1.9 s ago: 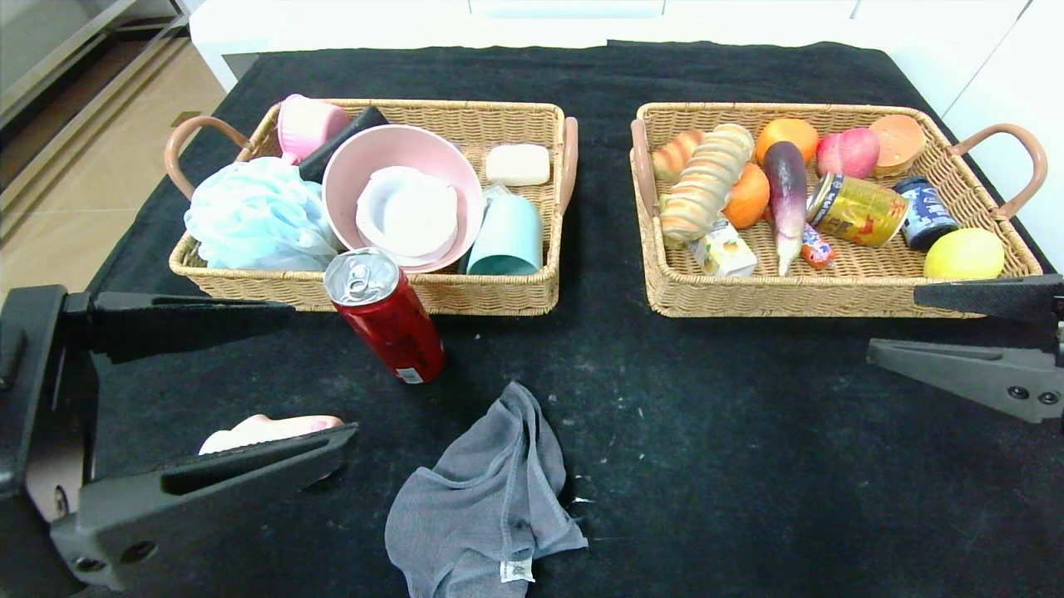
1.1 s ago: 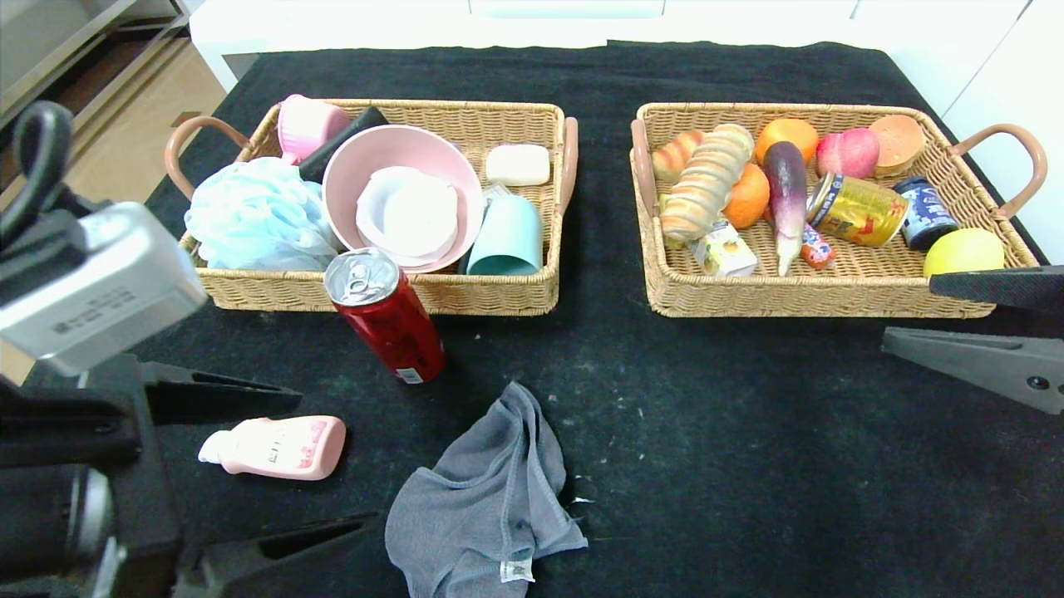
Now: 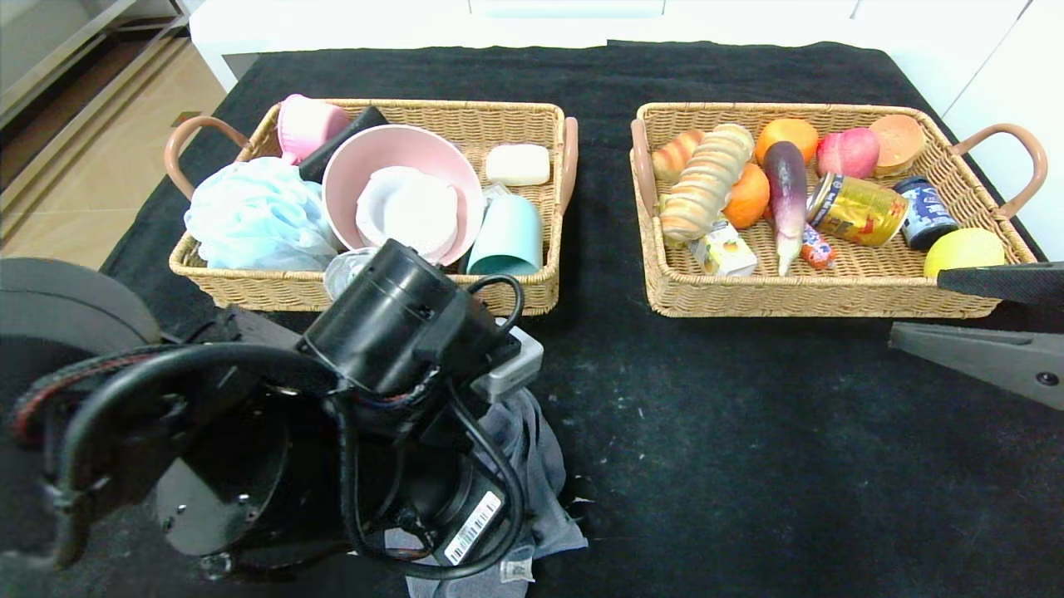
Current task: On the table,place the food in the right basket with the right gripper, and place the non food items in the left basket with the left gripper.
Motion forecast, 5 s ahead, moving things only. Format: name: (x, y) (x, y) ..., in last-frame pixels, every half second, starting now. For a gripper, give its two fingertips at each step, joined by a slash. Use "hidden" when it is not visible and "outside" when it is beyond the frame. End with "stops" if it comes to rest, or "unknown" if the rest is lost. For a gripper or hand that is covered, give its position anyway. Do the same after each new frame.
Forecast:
gray cloth: (484, 502) (484, 502) (484, 503) (485, 508) (484, 509) (482, 506) (475, 496) (473, 491) (477, 478) (478, 455) (475, 410)
left gripper: (436, 445)/(519, 525) (444, 464)/(525, 539) (456, 481)/(519, 540) (473, 500)/(504, 529) (481, 506)/(497, 521) (480, 499)/(496, 514) (471, 488)/(487, 504) (472, 483)/(488, 499) (485, 466)/(499, 483) (496, 438)/(507, 455) (497, 380)/(505, 396)

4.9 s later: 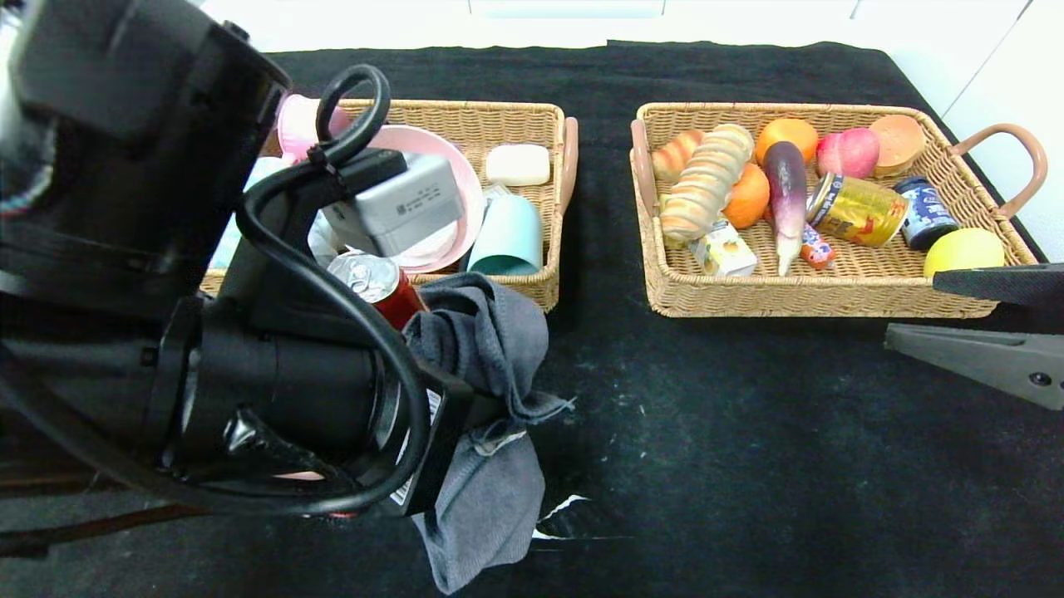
gray cloth: (476, 424) (468, 319) (401, 173) (306, 115) (272, 99) (252, 93) (261, 110) (297, 123) (309, 138) stops
left gripper: (497, 394)/(505, 410) (492, 287)/(499, 302) (416, 110)/(421, 125) (298, 42)/(303, 55) (262, 37)/(267, 49) (247, 47)/(252, 59) (266, 60)/(272, 72) (277, 59)/(289, 75) (280, 65)/(295, 79) (285, 82)/(300, 96) (282, 120)/(296, 137)

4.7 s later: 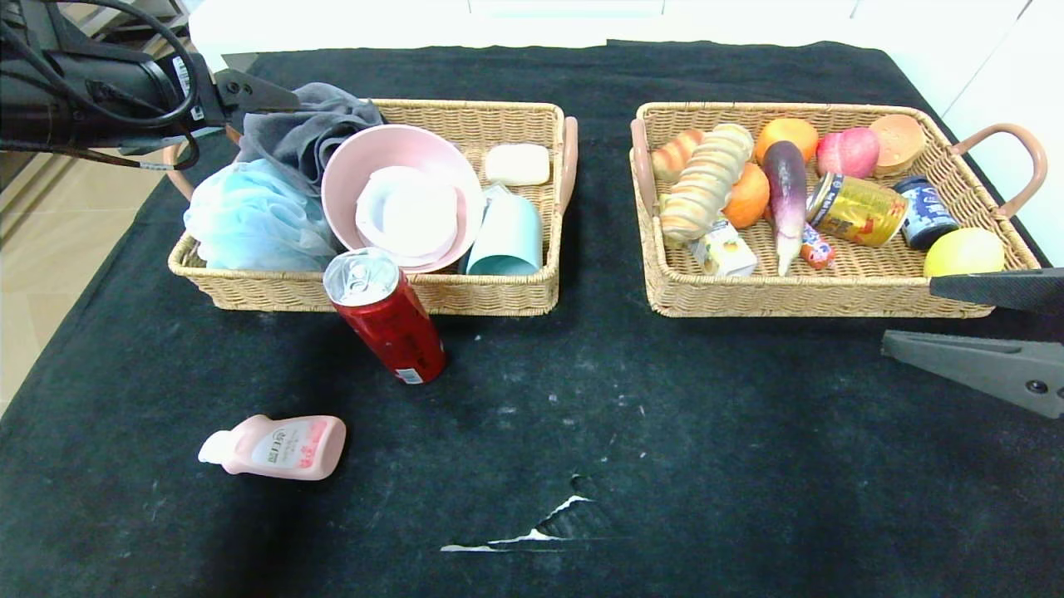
left gripper: (288, 90)/(303, 105) (277, 147)/(291, 165) (267, 205)/(279, 225) (282, 260)/(250, 306) (300, 315)/(218, 390) (315, 354)/(209, 445) (326, 377)/(226, 467) (336, 393)/(241, 482) (340, 396)/(253, 482) (332, 400)/(258, 477) (319, 405)/(261, 470)

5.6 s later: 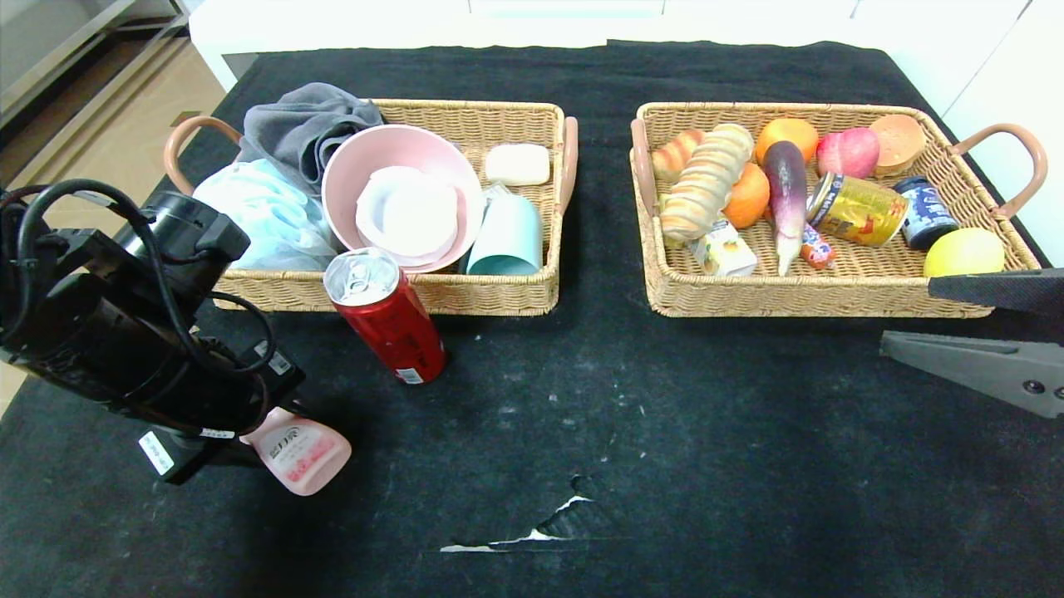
pink lotion bottle: (289, 444) (274, 414) (236, 323) (233, 214) (242, 118) (267, 78) (280, 105) (286, 112) (303, 133) (316, 147) (329, 160)
left gripper: (304, 410)/(264, 462) (306, 387)/(249, 432) (275, 291)/(211, 334) (268, 184)/(239, 210) (271, 88)/(274, 99) (291, 47)/(295, 58) (305, 87)/(310, 97) (308, 88)/(315, 100) (312, 86)/(325, 99) (319, 84)/(332, 97) (326, 82)/(339, 94)

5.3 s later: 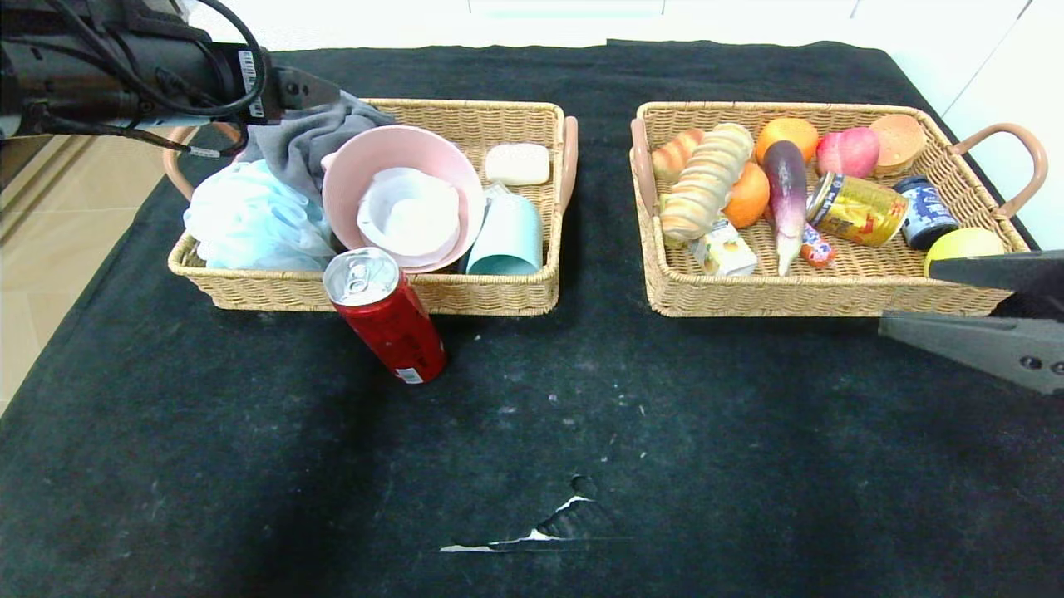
left gripper: (329, 81)/(343, 93) (340, 79)/(354, 90) (357, 123)/(375, 139) (375, 180)/(398, 201) (391, 234)/(421, 260) (391, 270)/(433, 306) (391, 284)/(446, 322) (390, 282)/(448, 318) (389, 277)/(446, 310) (388, 272)/(444, 302) (384, 272)/(441, 301)
right gripper: (929, 267)/(880, 322) (924, 285)/(874, 340) (921, 291)/(871, 345) stops

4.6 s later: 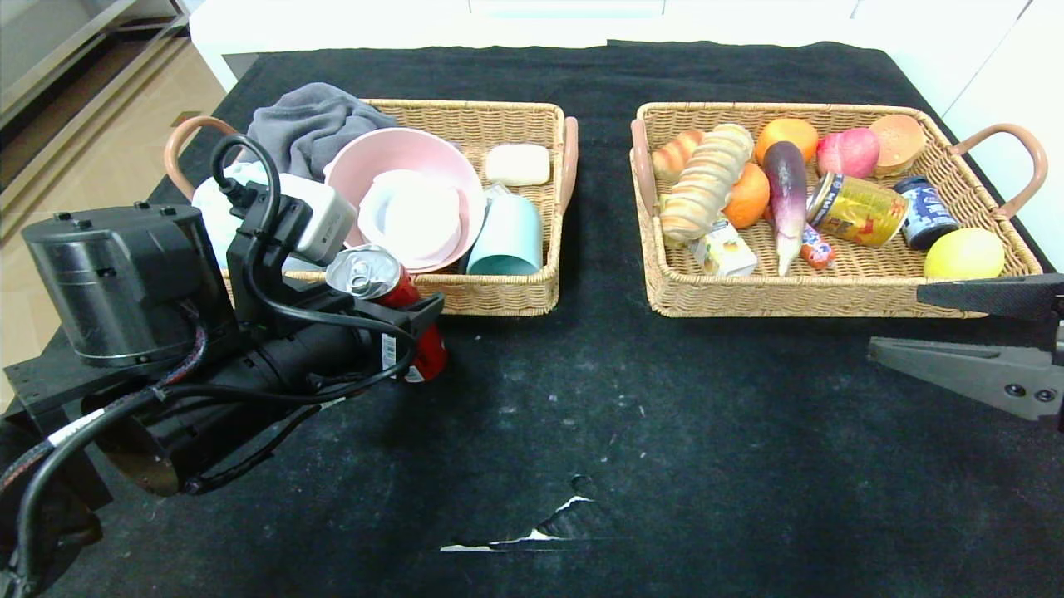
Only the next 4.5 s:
red soda can: (387, 314) (384, 313) (389, 301) (444, 269) (534, 267) (600, 281) (630, 307) (638, 332) (640, 350) (640, 353)
left gripper: (387, 271)/(444, 301) (384, 272)/(441, 300) (394, 262)/(450, 290) (460, 232)/(514, 260) (552, 228)/(604, 256) (614, 240)/(665, 269) (641, 268)/(689, 301) (645, 297)/(696, 330) (630, 286)/(713, 329) (637, 279)/(726, 324)

